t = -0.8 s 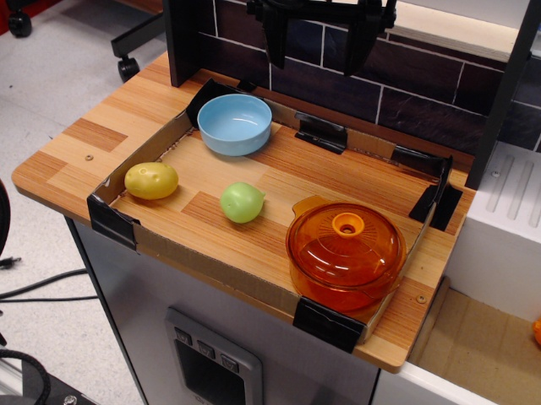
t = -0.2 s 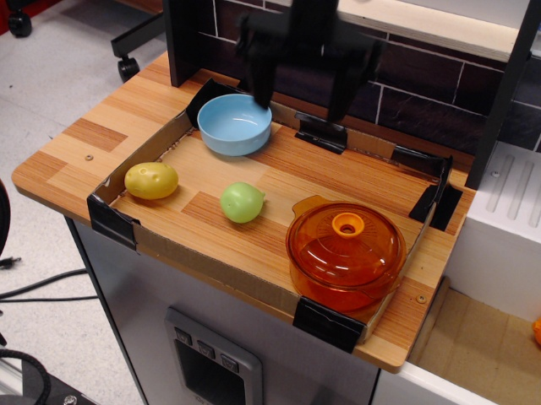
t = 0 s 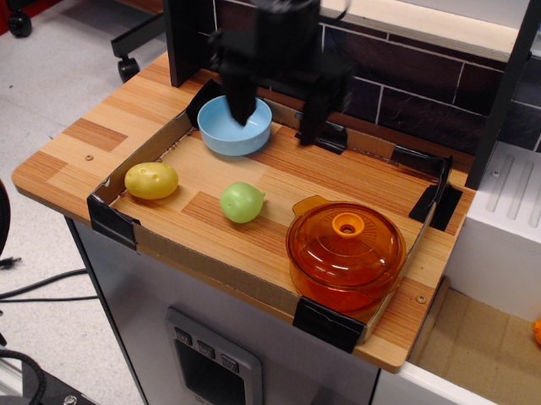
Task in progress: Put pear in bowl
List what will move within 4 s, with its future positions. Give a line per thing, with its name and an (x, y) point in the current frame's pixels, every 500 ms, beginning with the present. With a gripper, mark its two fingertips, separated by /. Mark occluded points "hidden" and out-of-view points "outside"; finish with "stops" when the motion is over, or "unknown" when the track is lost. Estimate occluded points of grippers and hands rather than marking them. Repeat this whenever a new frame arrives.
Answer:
green toy pear: (242, 202) (242, 202) (241, 194) (238, 173) (235, 152) (229, 92) (233, 99) (232, 116) (232, 115)
black robot gripper: (242, 124)/(307, 143) (219, 152)/(274, 175) (206, 168)/(254, 192) (207, 167)/(254, 187) (209, 165)/(254, 182) (203, 114)/(253, 117) (208, 111)/(261, 113) (204, 99)/(264, 99) (201, 79)/(265, 78)

